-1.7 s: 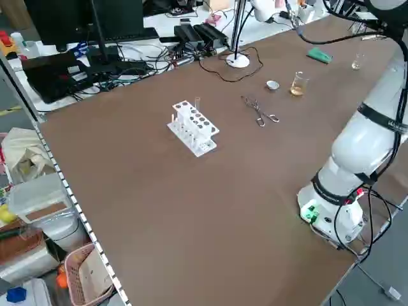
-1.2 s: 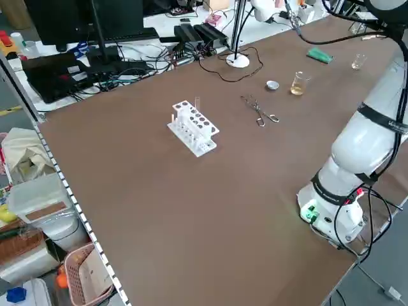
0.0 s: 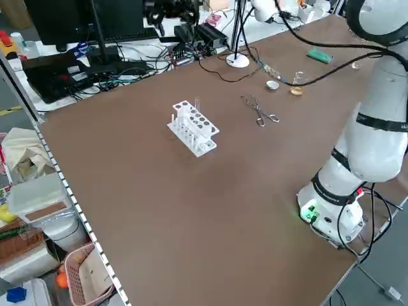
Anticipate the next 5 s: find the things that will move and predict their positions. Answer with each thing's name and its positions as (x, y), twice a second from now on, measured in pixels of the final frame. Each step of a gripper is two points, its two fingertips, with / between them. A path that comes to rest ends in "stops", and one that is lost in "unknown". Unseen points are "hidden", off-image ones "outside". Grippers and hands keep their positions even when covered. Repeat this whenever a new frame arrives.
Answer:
left gripper: (162, 35)/(186, 33) (171, 55)/(191, 58) (179, 75)/(196, 84) (186, 92)/(200, 105) (187, 96)/(201, 108) (187, 100)/(202, 111) (188, 100)/(202, 111) (189, 100)/(203, 111) (190, 101)/(203, 111) (193, 102)/(201, 109) (195, 103)/(200, 107)
right gripper: outside outside outside (356, 47)/(374, 53) (358, 50)/(375, 56) (359, 53)/(375, 59) (356, 55)/(372, 61) (354, 57)/(370, 63) (353, 59)/(368, 64) (352, 60)/(366, 65) (352, 61)/(365, 66)

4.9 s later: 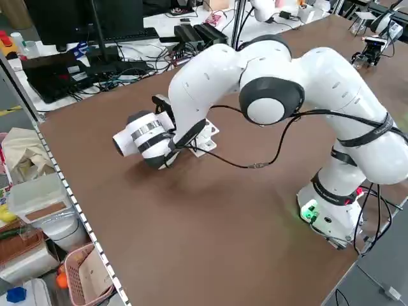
left gripper: (194, 103)/(200, 107) (195, 100)/(200, 104) (195, 97)/(200, 101) (196, 94)/(201, 98) (196, 91)/(202, 95) (197, 88)/(202, 92) (198, 86)/(203, 90) (197, 85)/(202, 88) (197, 83)/(202, 87) (197, 81)/(202, 85) (199, 76)/(204, 80)
right gripper: (352, 61)/(365, 66) (352, 61)/(364, 66) (352, 61)/(363, 66) (353, 61)/(361, 66) (353, 61)/(362, 66) (353, 61)/(362, 66) (354, 61)/(363, 66) (354, 61)/(362, 65) (353, 60)/(362, 65) (349, 59)/(357, 64) (341, 58)/(350, 62)

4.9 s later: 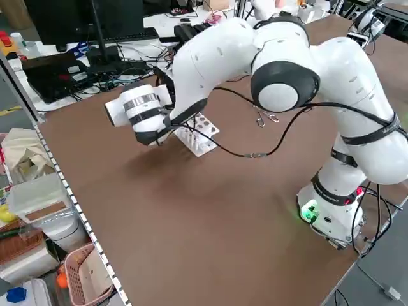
glass test tube: hidden hidden hidden hidden (262, 51) (270, 54) (280, 57) (280, 62) (280, 67) (283, 71) (286, 73)
left gripper: (197, 78)/(202, 82) (205, 68)/(210, 72) (212, 58)/(217, 62) (236, 53)/(241, 57) (256, 49)/(261, 53) (269, 50)/(275, 53) (281, 51)/(286, 54) (283, 54)/(287, 57) (284, 58)/(289, 61) (288, 62)/(292, 65) (291, 65)/(294, 68)
right gripper: (342, 58)/(351, 62) (335, 57)/(343, 62) (327, 56)/(335, 62) (322, 58)/(329, 64) (319, 59)/(327, 65) stops

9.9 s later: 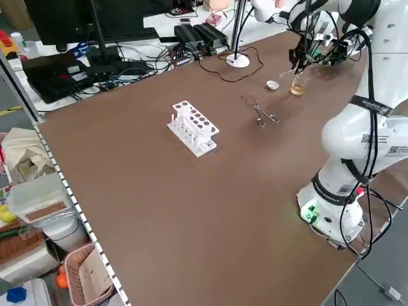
glass test tube: (293, 71) (293, 71) (294, 71) (295, 71) (296, 71) (284, 65) (268, 58) (253, 56) (238, 61) (223, 66) hidden
left gripper: (296, 68)/(298, 73) (296, 68)/(298, 73) (296, 69)/(298, 73) (297, 69)/(299, 73) (298, 68)/(299, 73) (287, 61)/(289, 66) (273, 52)/(276, 57) (258, 49)/(261, 54) (240, 54)/(244, 58) (222, 58)/(228, 62) (208, 68)/(214, 72)

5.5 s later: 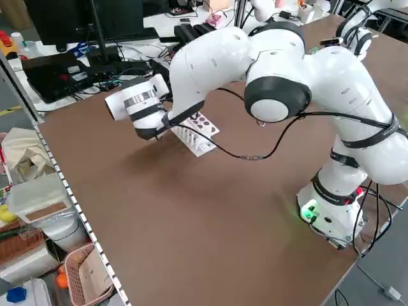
left gripper: (194, 78)/(200, 82) (194, 81)/(200, 85) (194, 84)/(200, 88) (194, 87)/(200, 91) (194, 89)/(199, 93) (194, 91)/(199, 95) (193, 94)/(199, 97) (193, 96)/(198, 100) (193, 98)/(199, 102) stops

